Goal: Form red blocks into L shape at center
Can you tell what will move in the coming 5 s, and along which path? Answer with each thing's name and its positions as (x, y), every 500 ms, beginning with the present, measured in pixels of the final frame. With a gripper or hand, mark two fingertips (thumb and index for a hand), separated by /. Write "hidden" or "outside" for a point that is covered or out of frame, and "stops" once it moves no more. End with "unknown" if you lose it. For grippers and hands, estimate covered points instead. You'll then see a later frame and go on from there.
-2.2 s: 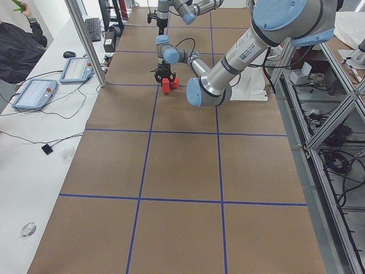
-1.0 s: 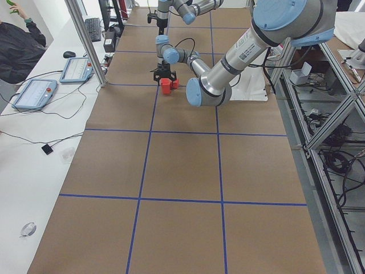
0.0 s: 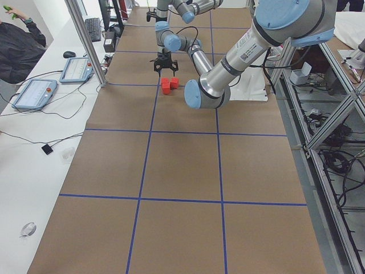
person's hand: (10, 13)/(7, 9) (10, 13)/(7, 8) (11, 13)/(7, 8) (12, 13)/(9, 8) (13, 13)/(10, 8) (14, 13)/(11, 8) (15, 13)/(12, 8) stops
robot's left gripper: (174, 77)/(161, 77) (166, 78)/(153, 75) (156, 95)/(148, 87) (145, 126)/(144, 114) (139, 158)/(142, 141) (138, 173)/(144, 154) (144, 185)/(149, 165) (153, 200)/(156, 180) stops
robot's right gripper: (159, 43)/(160, 37) (157, 38)/(158, 31) (159, 26)/(159, 19) (168, 11)/(168, 5) (176, 7)/(176, 1) (177, 2)/outside outside outside stops

